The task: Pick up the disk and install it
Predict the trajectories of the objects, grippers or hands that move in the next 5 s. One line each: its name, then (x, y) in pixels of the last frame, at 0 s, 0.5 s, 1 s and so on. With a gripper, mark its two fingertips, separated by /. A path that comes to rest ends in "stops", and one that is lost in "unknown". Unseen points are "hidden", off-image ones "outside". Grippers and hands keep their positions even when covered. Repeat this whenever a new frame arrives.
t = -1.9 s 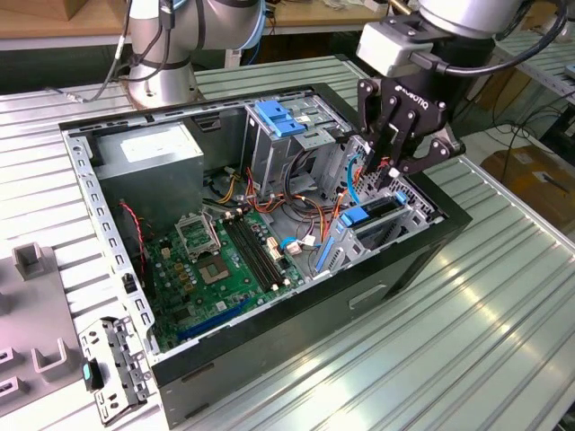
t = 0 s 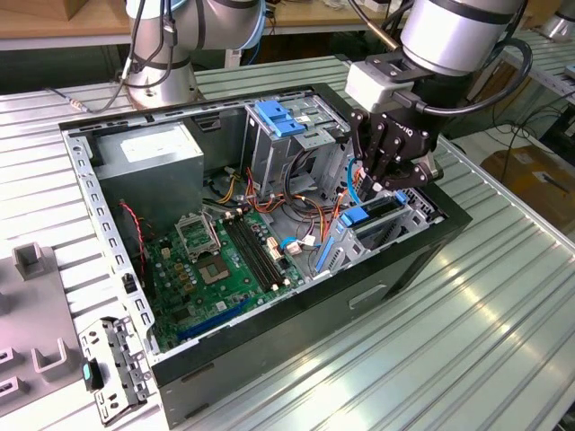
multicolored SATA power cable: (367, 172) (367, 172) (367, 172) (367, 172) (367, 172) (369, 170) (373, 167) (376, 165) (379, 164) stops
gripper: (367, 196)/(367, 197) (367, 196)/(367, 197) (368, 196)/(368, 196) (369, 196)/(369, 196) (369, 196)/(369, 196) (373, 194)/(374, 194) (386, 189)/(386, 190) (394, 177)/(394, 177) (397, 175)/(397, 175) (407, 170)/(407, 171) (415, 167)/(416, 167)

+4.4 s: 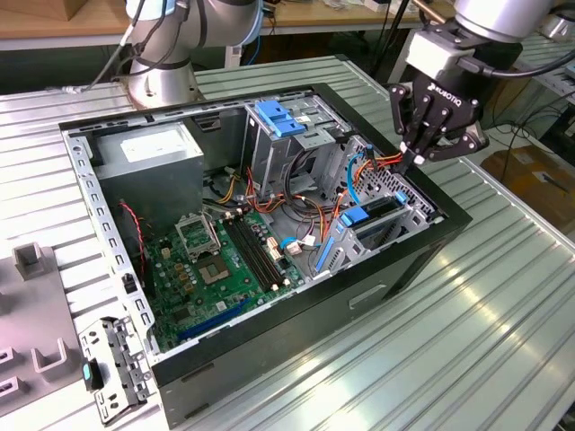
gripper: (405, 171)/(405, 171) (414, 167)/(414, 168) (419, 164)/(420, 165) (419, 164)/(420, 164) (420, 164)/(420, 164) (420, 164)/(420, 164) (420, 164)/(420, 164) (420, 164)/(420, 164) (419, 164)/(420, 164) (414, 159)/(415, 160) (411, 155)/(411, 155)

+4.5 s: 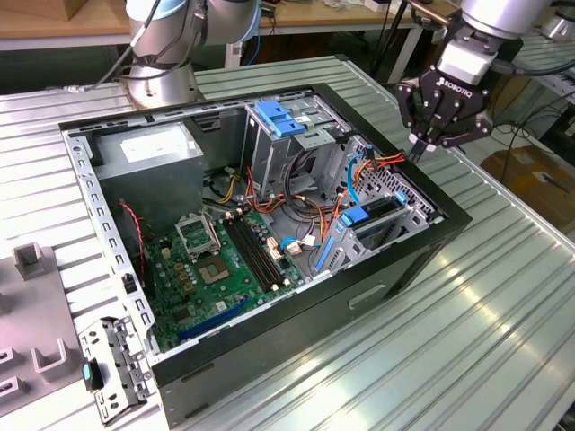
gripper: (414, 159)/(415, 160) (411, 155)/(411, 155) (411, 154)/(411, 154) (411, 154)/(411, 154) (411, 154)/(411, 154) (409, 153)/(413, 155) (406, 153)/(416, 157) (403, 152)/(418, 158) (402, 155)/(417, 160) stops

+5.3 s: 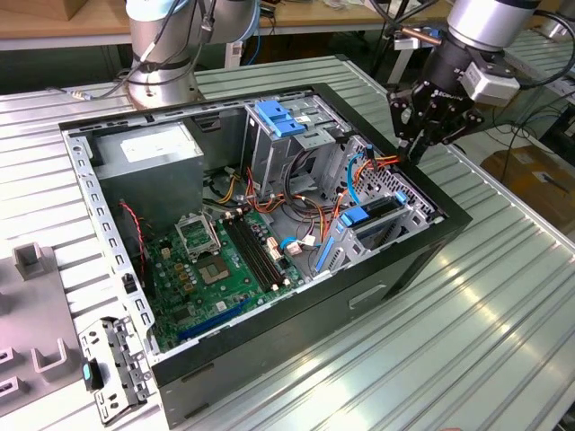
gripper: (400, 157)/(415, 160) (405, 157)/(410, 157) (406, 156)/(410, 157) (402, 158)/(407, 158) (402, 158)/(407, 158) (402, 158)/(407, 158) (402, 158)/(407, 158) (402, 158)/(407, 158) (402, 158)/(407, 158) (397, 160)/(401, 161) (397, 160)/(401, 162)

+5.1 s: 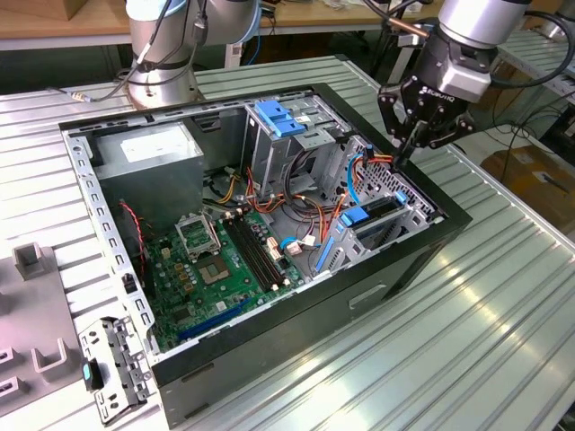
gripper: (397, 160)/(401, 162) (397, 160)/(401, 162) (397, 160)/(401, 162) (395, 161)/(400, 163) (395, 161)/(399, 163) (392, 162)/(396, 164) (391, 162)/(395, 165) (391, 162)/(395, 165) (389, 163)/(393, 166) stops

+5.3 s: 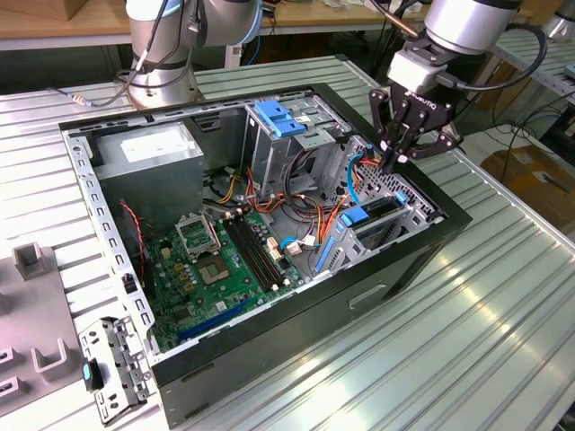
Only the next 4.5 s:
multicolored SATA power cable: (370, 163) (370, 164) (370, 164) (370, 165) (371, 166) (372, 168) (372, 170) (371, 172) (369, 174) (368, 176)
gripper: (386, 167)/(390, 169) (386, 168)/(389, 170) (386, 168)/(389, 170) (386, 168)/(389, 170) (387, 170)/(391, 173) (391, 175)/(395, 178) (390, 176)/(394, 179) (383, 180)/(386, 183) stops

